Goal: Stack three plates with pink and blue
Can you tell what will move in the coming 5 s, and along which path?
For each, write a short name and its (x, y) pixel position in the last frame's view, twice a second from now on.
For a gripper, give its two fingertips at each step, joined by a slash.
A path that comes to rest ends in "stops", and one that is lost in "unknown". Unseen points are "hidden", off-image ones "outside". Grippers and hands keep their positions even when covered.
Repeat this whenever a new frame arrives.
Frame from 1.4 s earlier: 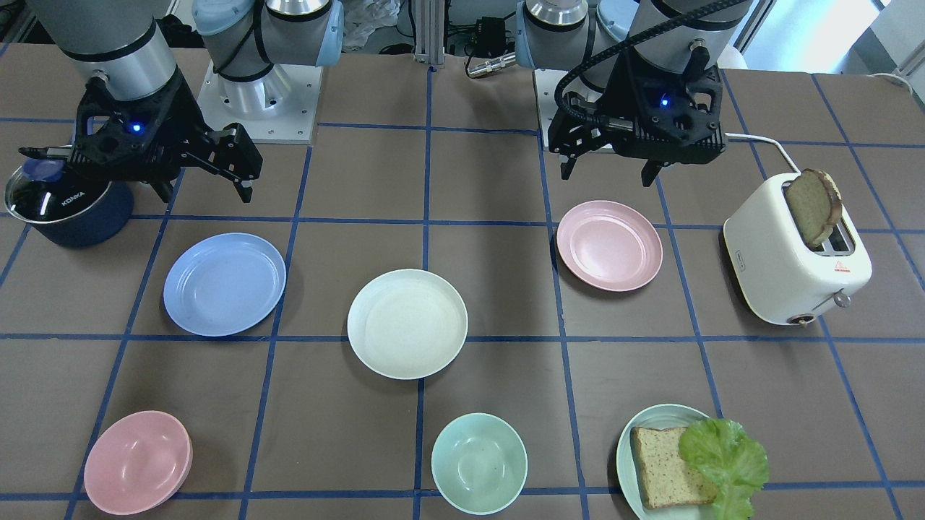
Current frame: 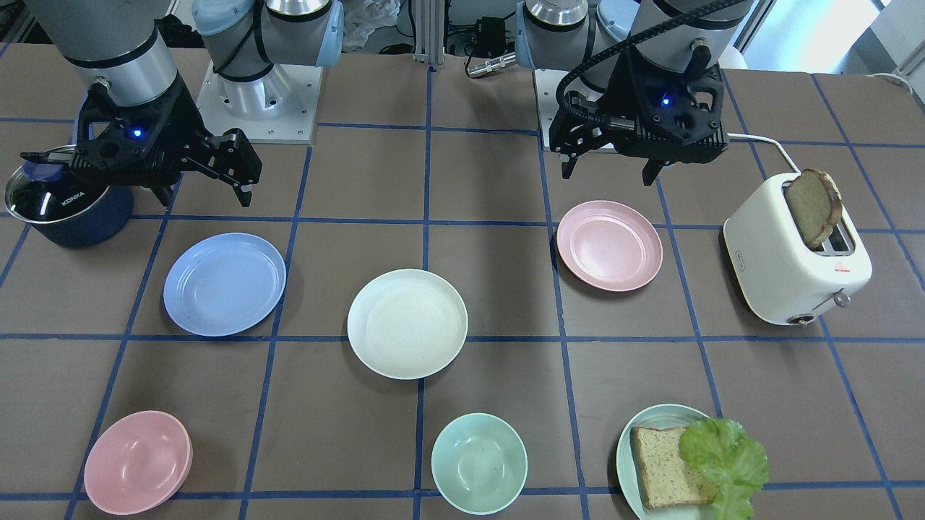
pink plate: (610, 246) (610, 246) (610, 246) (610, 246) (610, 246) (613, 252) (617, 264) (592, 280) (510, 306) (454, 319) (435, 316)
blue plate: (225, 285) (225, 285) (225, 285) (225, 285) (225, 285) (225, 285) (225, 285) (222, 288) (213, 300) (207, 307) (204, 309)
robot's left gripper: (641, 180)/(568, 174) (644, 186)/(573, 181) (628, 205)/(566, 202) (591, 227)/(541, 225) (575, 236)/(532, 235) (563, 241)/(545, 240) (562, 254)/(561, 253) (555, 271)/(553, 271) (469, 299)/(467, 299) (363, 321)/(360, 321) (345, 312)/(343, 312)
robot's right gripper: (246, 203)/(175, 202) (241, 205)/(170, 204) (202, 224)/(135, 222) (169, 256)/(111, 254) (182, 277)/(130, 278) (188, 287)/(139, 286) (192, 289)/(147, 288) (181, 290)/(166, 289) (173, 294)/(170, 294) (144, 303)/(141, 303) (143, 305)/(141, 305)

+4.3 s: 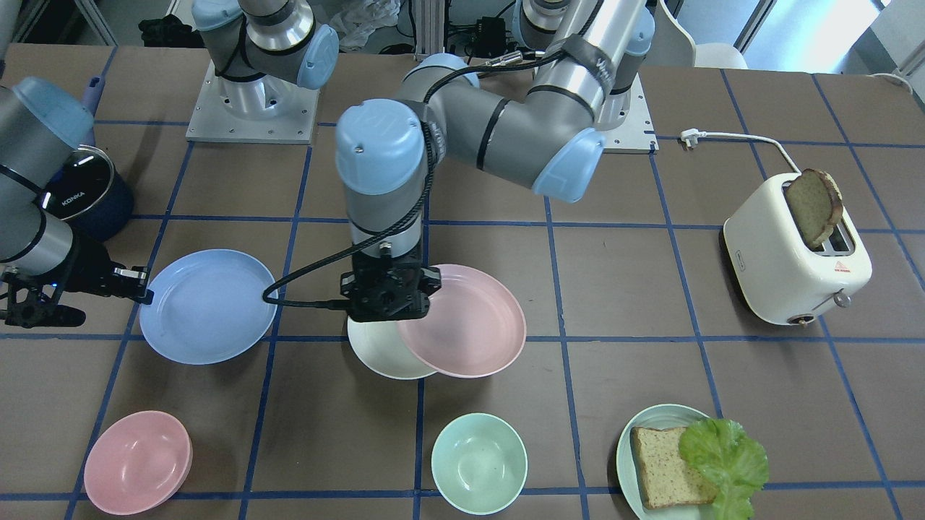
pink plate: (461, 321) (443, 317) (425, 313) (413, 311) (422, 315) (421, 316) (421, 317) (421, 318) (421, 318) (421, 318) hidden
blue plate: (208, 306) (205, 308) (202, 310) (199, 312) (198, 314) (200, 314) (202, 315) (232, 320) (294, 321) (369, 316) (405, 314)
robot's left gripper: (400, 315)/(397, 315) (346, 319)/(344, 319) (348, 307)/(346, 307) (354, 306)/(352, 306) (365, 311)/(363, 311) (382, 319)/(360, 320) (438, 321)/(377, 321) (538, 281)/(467, 284) (590, 236)/(515, 242) (626, 207)/(554, 213) (630, 198)/(559, 204)
robot's right gripper: (153, 299)/(151, 299) (142, 305)/(140, 305) (142, 305)/(140, 305) (141, 305)/(139, 305) (140, 305)/(138, 305) (140, 305)/(138, 305) (140, 305)/(138, 305) (165, 308)/(162, 308) (244, 306)/(242, 305) (328, 295)/(326, 295) (354, 285)/(352, 284)

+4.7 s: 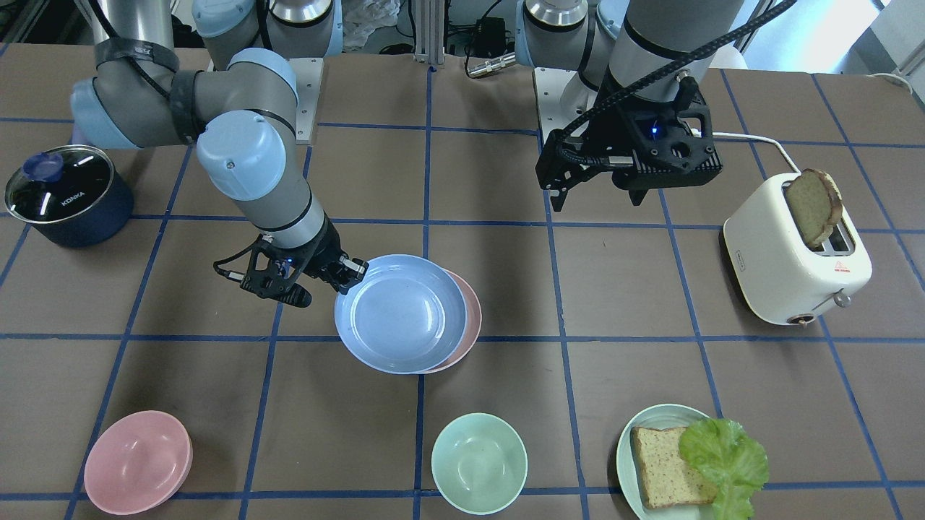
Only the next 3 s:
blue plate: (400, 313) (408, 315) (415, 317) stops
robot's right gripper: (345, 288)/(343, 287) (357, 285)/(355, 284) (362, 287)/(358, 286) (332, 308)/(290, 301) (261, 295)/(191, 287) (222, 235)/(139, 239) (227, 215)/(146, 218)

